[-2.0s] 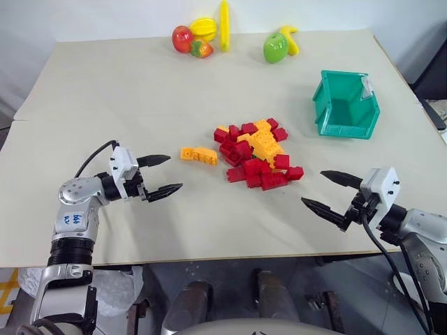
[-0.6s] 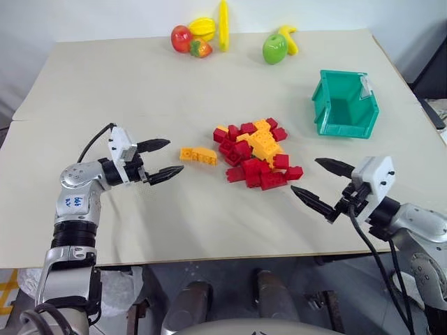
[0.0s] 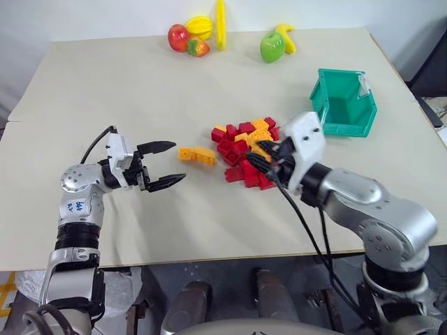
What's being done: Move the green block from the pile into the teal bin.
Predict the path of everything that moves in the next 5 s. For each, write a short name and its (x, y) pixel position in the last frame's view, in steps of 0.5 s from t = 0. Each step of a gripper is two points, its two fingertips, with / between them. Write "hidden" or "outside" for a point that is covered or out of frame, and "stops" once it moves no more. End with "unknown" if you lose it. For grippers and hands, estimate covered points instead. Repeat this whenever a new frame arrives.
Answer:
green block: hidden hidden (254, 150) (260, 151) (260, 150) (259, 150) (247, 148) (208, 137) (201, 136) (195, 135) (197, 134)
long yellow block: (261, 142) hidden (288, 106) (281, 108) (280, 108) stops
rounded yellow block: (266, 150) hidden (288, 120) (300, 117) stops
sloped red block: (232, 132) (227, 131) (223, 130) (228, 130) (229, 129) (228, 128) (223, 124) (213, 106) (214, 97) (214, 88) (217, 88)
small red block: (225, 147) (220, 147) (217, 145) (222, 145) (223, 145) (222, 144) (213, 143) (186, 136) (183, 131) (179, 126) (181, 126)
small red block: (218, 135) (213, 135) (210, 133) (215, 133) (216, 133) (215, 133) (210, 131) (198, 125) (197, 124) stops
small yellow block: (220, 130) (215, 129) (212, 128) (217, 128) (218, 128) (217, 128) (212, 126) (202, 121) stops
small red block: (232, 157) (227, 157) (224, 156) (229, 156) (230, 155) (229, 155) (226, 149) (219, 126) stops
square yellow block: (184, 154) (180, 154) (177, 154) (182, 153) (182, 153) (181, 153) (179, 153) stops
curved yellow block: (203, 156) (199, 156) (196, 156) (201, 155) (202, 155) (201, 155) (198, 155) (196, 159) (196, 161) stops
small red block: (240, 148) hidden (236, 147) (241, 146) (242, 146) (241, 145) (234, 148) (216, 161) (217, 161) stops
small red block: (233, 174) (230, 174) (226, 173) (232, 173) (232, 172) (230, 173) (222, 174) stops
left gripper: (177, 144)/(186, 174) (186, 153)/(190, 186) (195, 149)/(198, 182) (201, 145)/(203, 178) (203, 145)/(206, 178) (202, 149)/(205, 181) (195, 150)/(201, 183) (195, 144)/(201, 177) (176, 137)/(187, 166) (157, 131)/(173, 156) (180, 127)/(194, 149)
right gripper: (257, 142)/(245, 154) (244, 140)/(230, 145) (292, 129)/(285, 137) (334, 140)/(318, 157) (315, 136)/(294, 161) (264, 133)/(249, 155) (258, 137)/(245, 161) (261, 129)/(249, 150) (267, 128)/(251, 152) (273, 128)/(254, 154) (288, 129)/(267, 156)

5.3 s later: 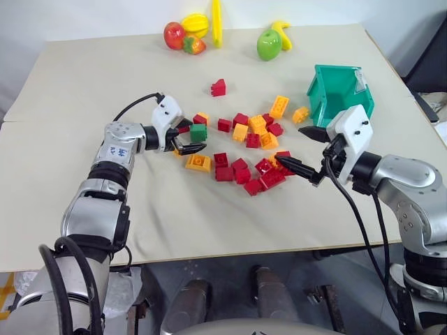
green block: (198, 133) (201, 132) (204, 132) (205, 133) (248, 144) (300, 158) (317, 173) (313, 176) (312, 176) (312, 173) (327, 134)
long yellow block: (279, 107) (281, 107) (283, 108) (284, 108) (287, 108) (290, 108) (290, 108) (284, 108) stops
rounded yellow block: (301, 114) (303, 115) (305, 116) (306, 116) (308, 116) (312, 117) (311, 117) (306, 116) stops
sloped red block: (219, 88) (221, 88) (223, 88) (224, 88) (226, 88) (229, 88) (229, 89) (225, 89) stops
small red block: (183, 126) (185, 125) (188, 125) (189, 125) (190, 125) (192, 124) (193, 124) (189, 125) stops
small red block: (200, 121) (203, 119) (206, 120) (207, 121) hidden hidden (211, 121) (208, 122) (205, 122) stops
small yellow block: (203, 118) (206, 117) (208, 117) (209, 117) hidden hidden (213, 117) (209, 117) stops
small red block: (224, 125) (226, 125) (229, 125) (230, 125) (232, 125) (235, 125) (235, 125) (230, 125) stops
square yellow block: (179, 150) (181, 150) (183, 149) (184, 149) (186, 148) (188, 147) (189, 148) hidden (184, 149) stops
curved yellow block: (198, 163) (201, 162) (202, 162) (203, 162) (205, 162) (208, 162) hidden (201, 162) stops
small yellow block: (240, 132) (242, 132) (244, 132) (245, 132) (247, 132) (250, 131) (251, 132) (246, 132) stops
small red block: (221, 160) (222, 160) (224, 159) (225, 159) (227, 159) (230, 159) hidden (223, 159) stops
small red block: (224, 174) (226, 174) (228, 173) (228, 173) (230, 173) (233, 173) (234, 173) (230, 173) stops
left gripper: (194, 124)/(207, 145) (195, 121)/(206, 139) (196, 119)/(206, 136) (200, 123)/(212, 143) (241, 135)/(250, 155) (292, 148)/(295, 165) (311, 155)/(311, 182) (266, 147)/(267, 177) (220, 143)/(225, 172) (212, 141)/(220, 170) (230, 125)/(241, 154)
right gripper: (298, 130)/(275, 156) (312, 132)/(286, 157) (324, 131)/(296, 156) (330, 132)/(302, 155) (351, 140)/(320, 163) (376, 151)/(343, 172) (390, 169)/(354, 189) (380, 174)/(347, 196) (342, 173)/(313, 188) (320, 170)/(295, 178) (331, 132)/(312, 139)

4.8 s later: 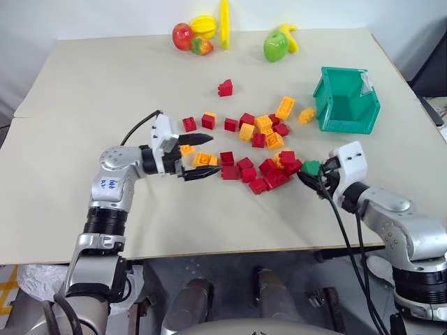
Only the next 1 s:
green block: (311, 170) (351, 81) (328, 99)
long yellow block: (285, 107) (277, 106) (271, 105)
rounded yellow block: (307, 116) (298, 113) (293, 112)
sloped red block: (226, 88) (216, 87) (210, 87)
small red block: (189, 124) (180, 125) (175, 126)
small red block: (208, 121) (198, 121) (195, 123)
small yellow block: (210, 117) (200, 117) hidden
small red block: (231, 125) hidden (217, 125)
square yellow block: (186, 149) hidden (173, 152)
curved yellow block: (205, 161) (198, 163) (193, 165)
small yellow block: (247, 132) (239, 131) (233, 131)
small red block: (227, 158) (220, 159) (215, 161)
small red block: (230, 172) (223, 173) (219, 174)
left gripper: (214, 138)/(222, 167) (254, 106)/(270, 133) (225, 110)/(239, 136)
right gripper: (319, 167)/(297, 172) (349, 78)/(334, 89) (334, 92)/(306, 104)

